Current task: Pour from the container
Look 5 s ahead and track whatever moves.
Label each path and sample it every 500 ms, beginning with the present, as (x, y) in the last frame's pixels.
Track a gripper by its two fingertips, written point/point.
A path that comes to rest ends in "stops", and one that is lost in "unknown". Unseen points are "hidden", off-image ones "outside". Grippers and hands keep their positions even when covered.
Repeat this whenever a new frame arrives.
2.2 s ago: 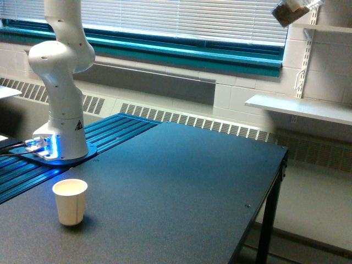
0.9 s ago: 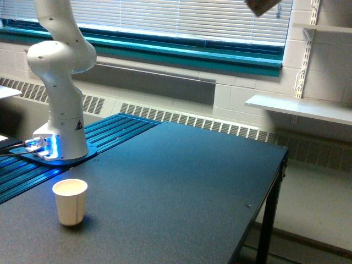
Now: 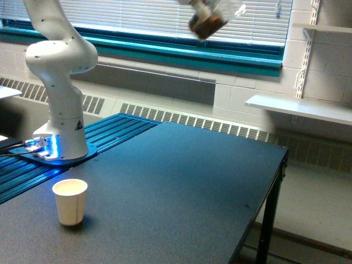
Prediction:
clear plastic cup: (216, 15) (184, 45) (157, 66) (130, 86) (108, 104) (94, 118) (84, 132) (77, 141) (72, 150) (71, 156) (73, 159)
brown almonds: (207, 26) (173, 57) (149, 75) (125, 93) (105, 109) (91, 121) (82, 132) (76, 140) (72, 149) (71, 155) (72, 159)
gripper: (209, 21)/(210, 21) (175, 52)/(177, 52) (144, 73)/(146, 72) (119, 93)/(122, 92) (103, 109)/(106, 108) (90, 120)/(93, 120) (82, 131)/(85, 130) (73, 140)/(77, 139) (70, 147)/(74, 146) (68, 151)/(71, 151) (71, 154)/(74, 153)

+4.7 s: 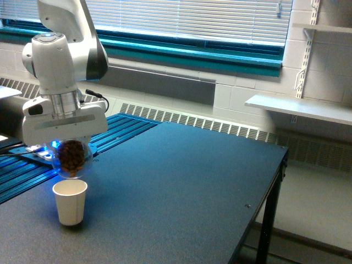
clear plastic cup: (72, 157) (74, 160) (75, 163) (75, 164) (74, 165) (73, 166) (73, 165) (74, 165) (79, 163) stops
brown almonds: (71, 156) (73, 160) (73, 164) (73, 167) (72, 166) (72, 166) (71, 167) (72, 167) (77, 165) stops
gripper: (69, 152)/(72, 152) (71, 155)/(74, 155) (70, 159)/(74, 158) (71, 160)/(74, 160) (70, 161)/(73, 160) (69, 161)/(72, 160) (68, 160)/(71, 160) (69, 160)/(72, 159) (75, 158)/(78, 157) (78, 155)/(81, 155) (75, 154)/(78, 154)

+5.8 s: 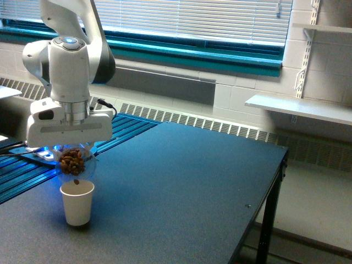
clear plastic cup: (75, 162) (75, 164) (75, 167) (76, 165) (73, 163) (70, 161) (64, 159) (61, 158) stops
brown almonds: (72, 162) (72, 167) (71, 172) (72, 175) (72, 182) (72, 190) (75, 200) (77, 205) stops
gripper: (69, 156)/(73, 156) (66, 159)/(69, 158) (67, 160)/(70, 160) (68, 159)/(71, 159) (65, 157)/(69, 157) (61, 154)/(64, 154) (54, 151)/(58, 150) (52, 149)/(55, 149) stops

